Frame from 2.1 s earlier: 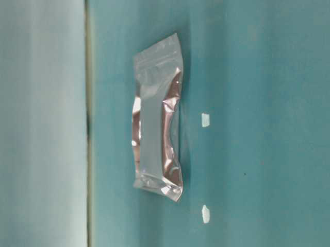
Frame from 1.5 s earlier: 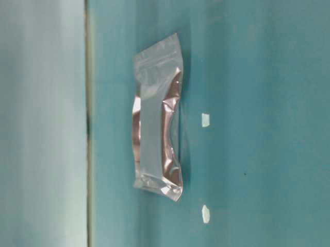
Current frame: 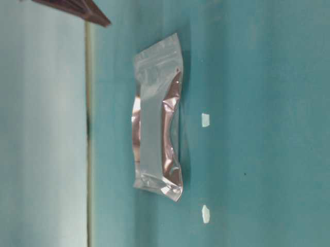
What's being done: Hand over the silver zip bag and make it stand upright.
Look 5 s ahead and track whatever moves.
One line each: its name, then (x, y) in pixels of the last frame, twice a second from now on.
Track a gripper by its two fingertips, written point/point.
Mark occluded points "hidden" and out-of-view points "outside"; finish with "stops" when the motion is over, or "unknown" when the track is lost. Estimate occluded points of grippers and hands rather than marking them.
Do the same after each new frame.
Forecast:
silver zip bag: (157, 120) (157, 120) (157, 120) (157, 120) (157, 120) (149, 126) (138, 134) (113, 130) (69, 108) (78, 96) (91, 103)
left gripper: (110, 25)/(131, 0) (130, 62)/(154, 29) (132, 61)/(161, 31) (138, 79)/(162, 47) (139, 89)/(159, 54) (130, 94)/(144, 69) (119, 99)/(125, 86) (87, 102)/(88, 98) (26, 102)/(28, 101) (26, 95)/(27, 95) (47, 106)/(48, 105)

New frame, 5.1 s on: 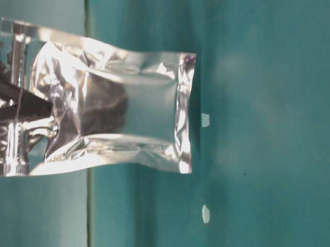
silver zip bag: (94, 106) (104, 119) (105, 120) (105, 120) (106, 121) (108, 121) (109, 121) (112, 116) (113, 115) stops
left gripper: (53, 109)/(54, 108) (65, 124)/(66, 122) (67, 125)/(68, 124) (68, 126)/(69, 125) (70, 127)/(71, 126) (73, 128)/(74, 127) (75, 130)/(76, 129) (81, 125)/(82, 124) (84, 125)/(85, 124) (86, 127)/(87, 126) (87, 125)/(88, 124)
right gripper: outside outside outside outside outside (141, 220)/(129, 211) (161, 164)/(145, 165) (174, 159)/(157, 160) (175, 138)/(159, 142) (172, 112)/(156, 119) (181, 110)/(166, 117)

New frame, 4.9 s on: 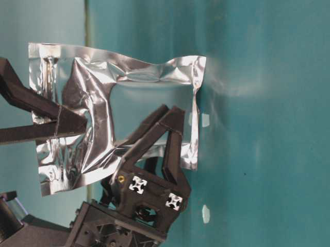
silver zip bag: (114, 116) (118, 113) (121, 111) (116, 110) (114, 110) (114, 112) stops
left gripper: (87, 126)/(88, 125) (91, 121)/(92, 120) (94, 116)/(95, 116) (98, 117)/(90, 121) (54, 104)/(40, 110) outside outside outside outside outside outside
right gripper: (179, 109)/(163, 116) (184, 114)/(173, 120) (185, 114)/(174, 120) (184, 116)/(174, 121) (184, 117)/(174, 123) (185, 119)/(175, 124) stops

